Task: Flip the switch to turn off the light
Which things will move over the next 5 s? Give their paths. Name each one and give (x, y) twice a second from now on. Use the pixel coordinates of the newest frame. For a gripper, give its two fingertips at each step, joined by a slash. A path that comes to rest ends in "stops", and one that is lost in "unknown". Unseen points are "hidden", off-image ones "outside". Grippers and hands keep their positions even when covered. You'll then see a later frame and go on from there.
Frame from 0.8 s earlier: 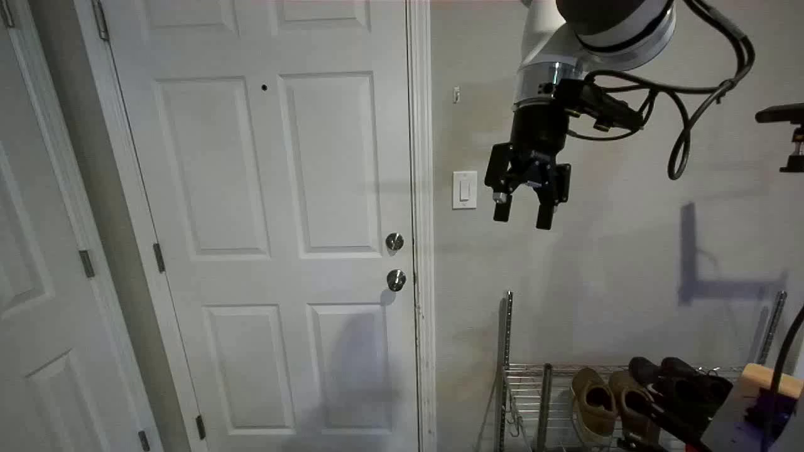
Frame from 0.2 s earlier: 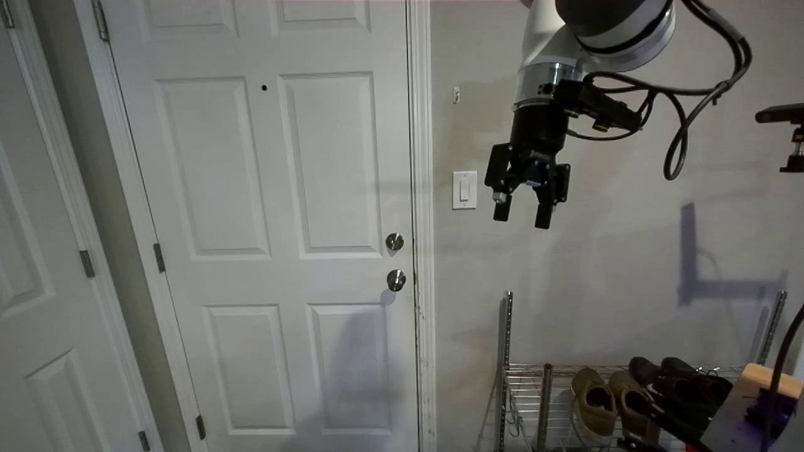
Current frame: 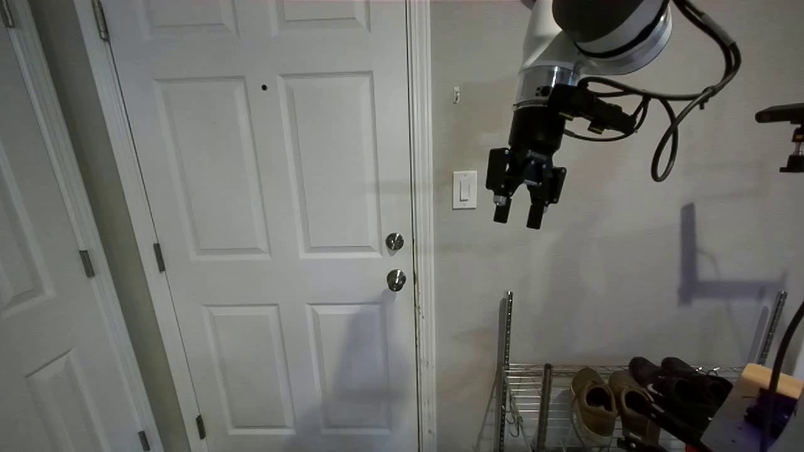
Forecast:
gripper: (533, 227)/(501, 222) (499, 220)/(488, 217) (479, 214)/(478, 214) (465, 205)/(464, 205) (469, 191)/(468, 191) (475, 191)/(464, 191) (474, 191)/(464, 191) (473, 184)/(472, 184) (474, 189)/(473, 189) (473, 192)/(472, 192) (470, 199)/(468, 199)

